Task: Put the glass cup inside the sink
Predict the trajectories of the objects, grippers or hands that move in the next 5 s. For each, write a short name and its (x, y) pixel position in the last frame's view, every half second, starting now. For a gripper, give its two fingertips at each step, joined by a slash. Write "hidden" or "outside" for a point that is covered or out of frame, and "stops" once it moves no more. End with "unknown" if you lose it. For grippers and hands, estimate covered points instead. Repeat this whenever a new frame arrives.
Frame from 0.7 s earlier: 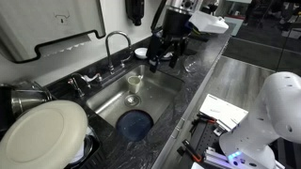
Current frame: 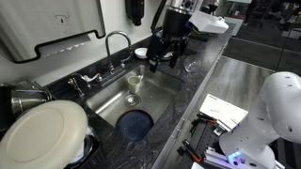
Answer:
gripper: (170, 66)/(153, 70) (170, 66)/(153, 70) (170, 66)/(153, 70) (170, 66)/(153, 70) (173, 62)/(157, 67) (177, 61)/(164, 66) (178, 65)/(166, 70) (178, 63)/(165, 67) (179, 57)/(166, 62) (184, 58)/(174, 63) (191, 55)/(183, 61)

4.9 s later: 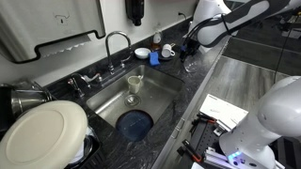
clear glass cup: (191, 64) (191, 64) (191, 64) (192, 64) (194, 62) (189, 59) (175, 60) (160, 69) (153, 86) (153, 96) (150, 103)
gripper: (191, 55)/(182, 61) (192, 59)/(184, 65) (194, 59)/(186, 65) (192, 63)/(187, 67) (188, 65)/(187, 65) (185, 64)/(184, 64) (168, 63)/(167, 63) (152, 71)/(151, 71) (146, 88)/(145, 88) (147, 99)/(146, 100) (147, 103)/(143, 104)

